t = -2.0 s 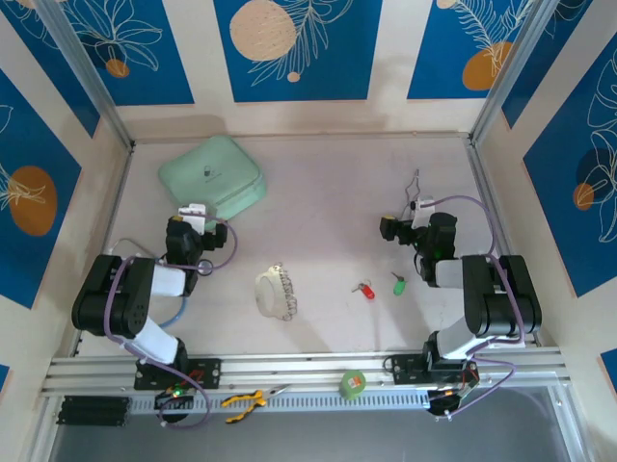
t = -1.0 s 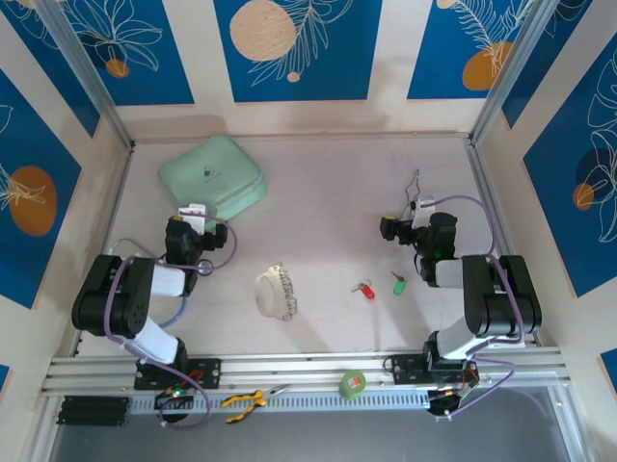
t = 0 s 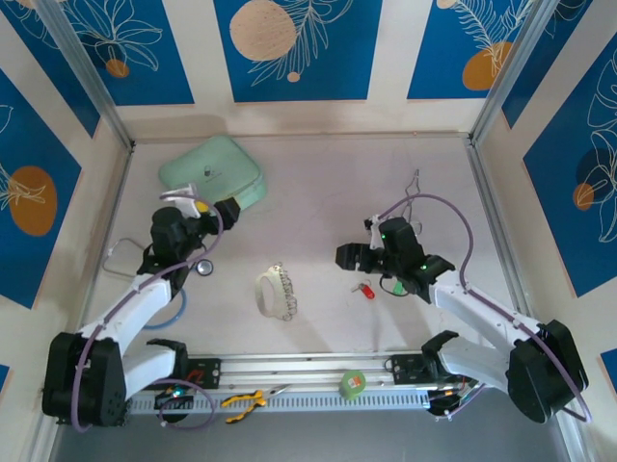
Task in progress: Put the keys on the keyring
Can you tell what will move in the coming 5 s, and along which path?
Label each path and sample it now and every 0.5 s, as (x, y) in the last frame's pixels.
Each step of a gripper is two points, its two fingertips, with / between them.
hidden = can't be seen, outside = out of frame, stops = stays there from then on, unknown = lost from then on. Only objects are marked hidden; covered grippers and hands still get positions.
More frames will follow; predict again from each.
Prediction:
metal key holder with rings: (276, 292) (276, 292) (276, 292) (276, 292) (276, 292) (276, 291) (275, 287) (282, 281) (293, 273) stops
robot's left gripper: (208, 202)/(234, 198) (236, 231)/(259, 243) (259, 247)/(266, 267) (274, 249)/(276, 266) (278, 257)/(278, 268) (277, 264)/(276, 270) (277, 264)/(277, 264) (282, 245)/(282, 245) (293, 248)/(293, 249) (296, 258)/(296, 259) (297, 259)/(297, 260)
robot's right gripper: (340, 253)/(361, 254) (329, 261)/(350, 258) (339, 257)/(359, 252) (346, 254)/(367, 248) (348, 257)/(369, 250) (351, 257)/(371, 251) (352, 258)/(373, 252) (348, 255)/(365, 244) (323, 259)/(327, 243) (306, 268)/(306, 254) (300, 263)/(301, 254)

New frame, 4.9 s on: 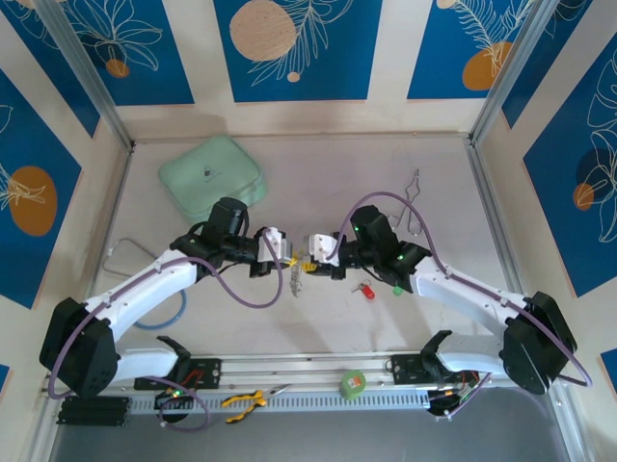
metal key holder with rings: (296, 275) (295, 273) (295, 273) (299, 278) (302, 283) (305, 295) (307, 300) (305, 297) (301, 293) (298, 290) (299, 297)
robot's left gripper: (297, 259)/(297, 260) (296, 256)/(296, 265) (278, 250)/(291, 283) (281, 252)/(289, 273) (292, 262)/(295, 277) (295, 267)/(296, 276) (295, 270)/(295, 276) (295, 273)/(295, 273) (293, 272)/(293, 273) (293, 280)/(293, 281) (295, 283)/(295, 283)
robot's right gripper: (302, 264)/(302, 253) (299, 258)/(299, 258) (300, 263)/(300, 263) (303, 268)/(303, 268) (303, 272)/(303, 271) (300, 272)/(300, 272) (296, 271)/(296, 271) (296, 271)/(296, 271) (307, 273)/(307, 265) (302, 276)/(301, 266) (299, 281)/(298, 274)

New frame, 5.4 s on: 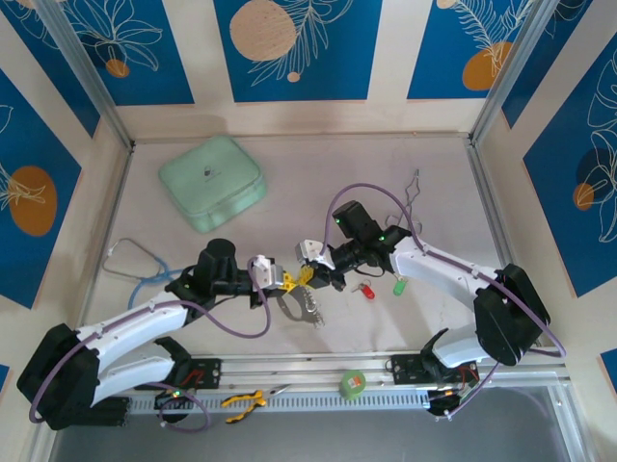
metal key holder with rings: (300, 304) (298, 297) (298, 301) (298, 303) (298, 303) (300, 305) (301, 307) (300, 299) (298, 291) (297, 286) (296, 285)
robot's left gripper: (295, 283)/(295, 284) (284, 276)/(288, 289) (291, 281)/(293, 288) (292, 282)/(293, 286) (293, 283)/(293, 284) (294, 284)/(294, 284) (295, 283)/(295, 286) (295, 283)/(295, 284) (292, 281)/(292, 281) (292, 272)/(292, 273) (292, 271)/(292, 271)
robot's right gripper: (300, 283)/(300, 282) (299, 280)/(299, 280) (295, 283)/(295, 282) (295, 283)/(295, 283) (300, 282)/(299, 277) (299, 282)/(299, 281) (298, 284)/(298, 284) (303, 284)/(302, 277) (330, 259)/(337, 256) (372, 285)/(385, 289) (367, 279)/(382, 284)

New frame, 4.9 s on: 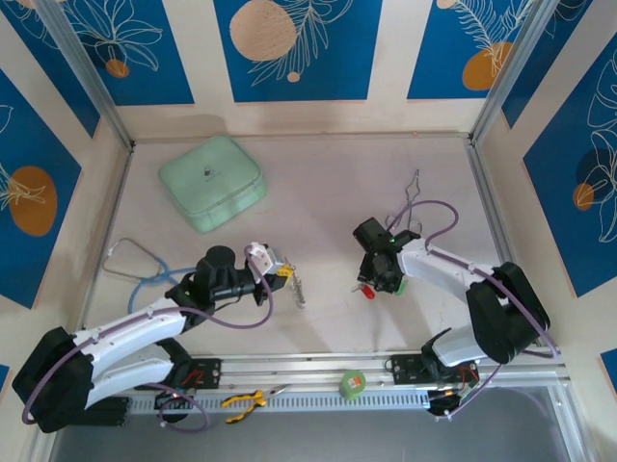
robot's right gripper: (369, 278)/(383, 284) (351, 277)/(367, 281) (359, 275)/(371, 277) (398, 273)/(409, 279) (393, 275)/(404, 284) (389, 271)/(400, 277) (398, 276)/(407, 281) (391, 274)/(396, 277) stops

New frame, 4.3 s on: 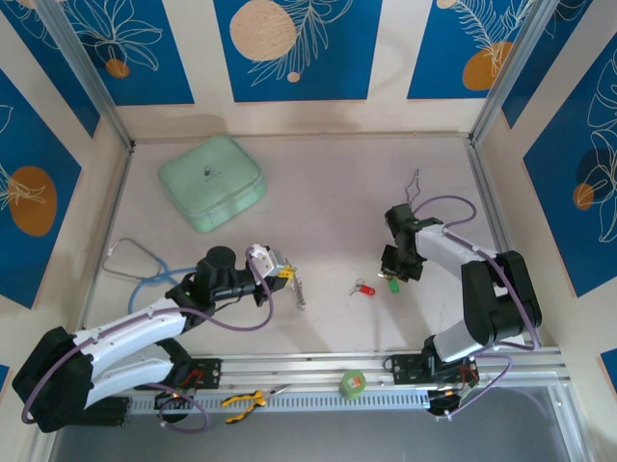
key with green tag: (390, 283) (391, 283) (391, 283) (381, 283) (354, 285) (326, 286) (308, 288) (300, 291) (298, 290) (300, 284) (299, 281)
robot's right gripper: (393, 275)/(397, 276) (393, 275)/(397, 277) (393, 276)/(397, 277) (395, 277)/(397, 278) (374, 258)/(374, 258) (328, 275)/(328, 275) (310, 283)/(310, 282) (302, 283)/(302, 283) (300, 279)/(300, 279) (303, 275)/(303, 275) (303, 272)/(303, 272)

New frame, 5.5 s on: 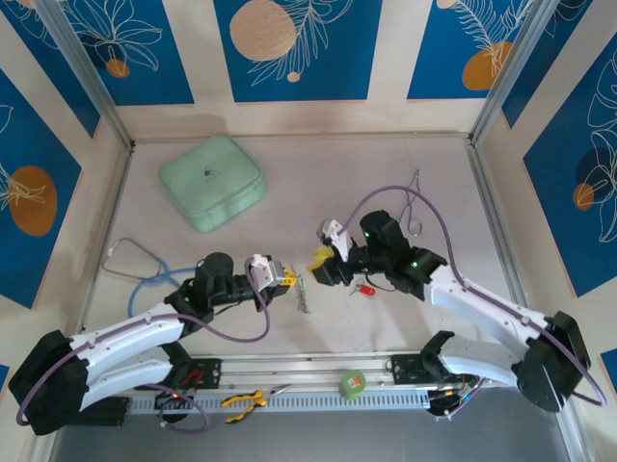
metal key holder with rings: (301, 291) (301, 302) (300, 301) (302, 301) (305, 300) (300, 304) (299, 300) (298, 299) (297, 298) (303, 297) (306, 299)
robot's left gripper: (295, 278)/(296, 278) (298, 287)/(298, 288) (298, 288)/(298, 288) (295, 281)/(298, 293) (296, 280)/(297, 290) (298, 286)/(298, 286) (298, 286)/(298, 287) (298, 285)/(298, 286) (298, 284)/(298, 285) (299, 286)/(299, 287) (302, 287)/(302, 288)
robot's right gripper: (309, 268)/(314, 257) (307, 294)/(306, 280) (302, 290)/(301, 283) (303, 282)/(303, 282) (304, 283)/(304, 283) (302, 287)/(300, 280) (304, 285)/(303, 278) (306, 286)/(305, 280) (309, 282)/(309, 281) (308, 290)/(308, 280) (308, 290)/(307, 279)

